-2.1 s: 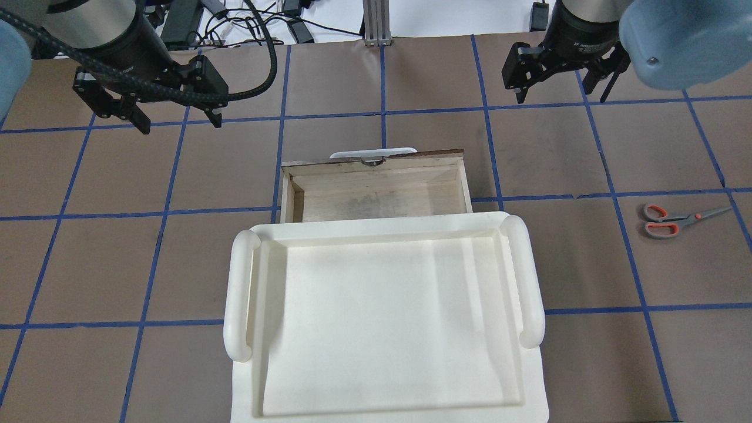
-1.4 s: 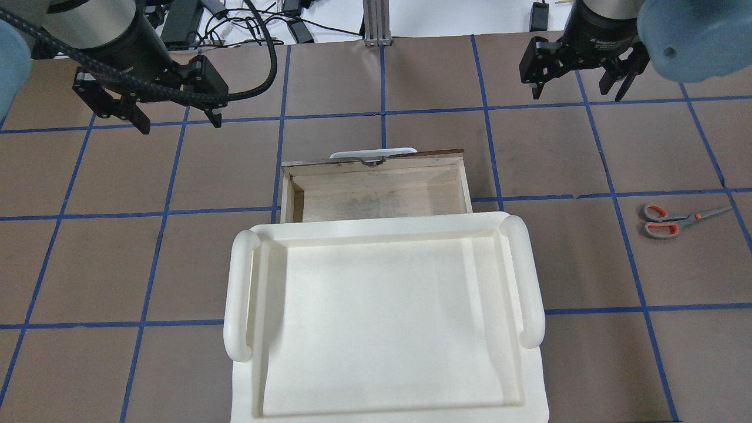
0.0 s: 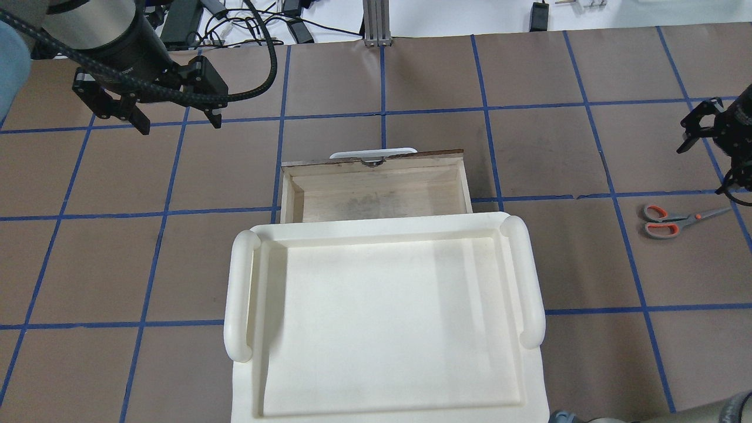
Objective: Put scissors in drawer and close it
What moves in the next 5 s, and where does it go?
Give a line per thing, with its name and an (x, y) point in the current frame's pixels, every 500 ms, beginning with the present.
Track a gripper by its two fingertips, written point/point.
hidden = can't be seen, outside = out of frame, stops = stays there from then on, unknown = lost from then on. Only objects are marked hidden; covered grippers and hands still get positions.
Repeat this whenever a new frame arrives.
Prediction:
grey and orange scissors: (683, 220) (683, 220) (683, 220) (683, 220) (683, 220) (683, 220) (685, 221) (688, 216) (689, 194) (666, 163) (606, 142)
robot's right gripper: (681, 152)/(717, 189) (682, 182)/(711, 219) (684, 199)/(709, 233) (681, 204)/(703, 236) (677, 204)/(698, 236) (676, 209)/(693, 234) (678, 215)/(688, 229) (681, 213)/(690, 225) (689, 188)/(697, 201) (670, 156)/(680, 169) (610, 131)/(620, 146)

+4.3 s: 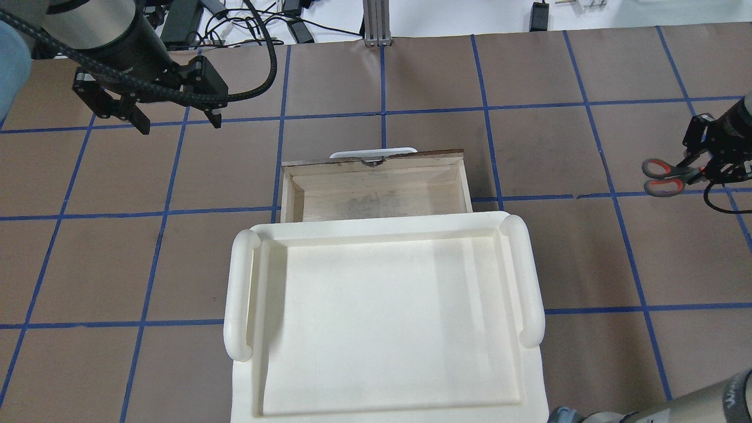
grey and orange scissors: (684, 174) (639, 147) (551, 138) (460, 141) (388, 158) (376, 178) (374, 186) (374, 200) (375, 209) (378, 211) (381, 213)
robot's right gripper: (682, 169)/(691, 182) (640, 139)/(650, 153) (551, 125)/(560, 141) (455, 137)/(462, 153) (387, 152)/(392, 168) (375, 170)/(380, 186) (376, 179)/(379, 195) (376, 196)/(378, 211) (377, 204)/(379, 219) (377, 209)/(379, 224) (373, 190)/(378, 219)

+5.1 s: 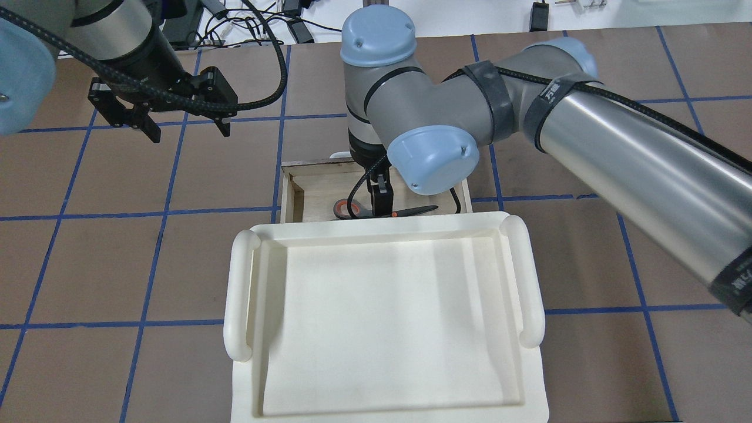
wooden drawer with white handle: (376, 196) (376, 196) (376, 196) (376, 196) (376, 196) (376, 196) (376, 196) (376, 198) (376, 204) (375, 218) (375, 233)
robot's left gripper: (160, 136)/(225, 130) (182, 144)/(244, 130) (195, 137)/(255, 125) (213, 112)/(269, 103) (270, 99)/(320, 92) (326, 109)/(370, 102) (348, 134)/(391, 128) (348, 150)/(391, 145) (347, 158)/(391, 149) (347, 173)/(392, 163) (344, 186)/(390, 176)
robot's right gripper: (371, 174)/(378, 210) (422, 119)/(442, 163) (514, 108)/(564, 141) (533, 125)/(598, 137) (523, 116)/(589, 118) (516, 108)/(580, 98) (510, 107)/(573, 98) stops

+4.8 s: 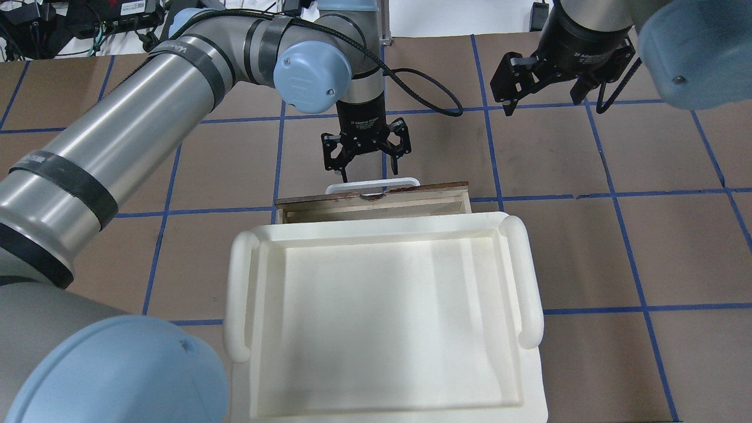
wooden drawer with white handle: (375, 228) (375, 243) (376, 256) (376, 266) hidden hidden hidden hidden hidden hidden hidden
robot's left gripper: (346, 181)/(391, 171) (343, 198)/(389, 188) (341, 209)/(389, 199) (340, 221)/(388, 212) (343, 233)/(391, 223) (347, 224)/(395, 213) (351, 192)/(399, 183) (303, 141)/(359, 143) (196, 108)/(259, 107) (167, 126)/(231, 123) (150, 114)/(216, 112)

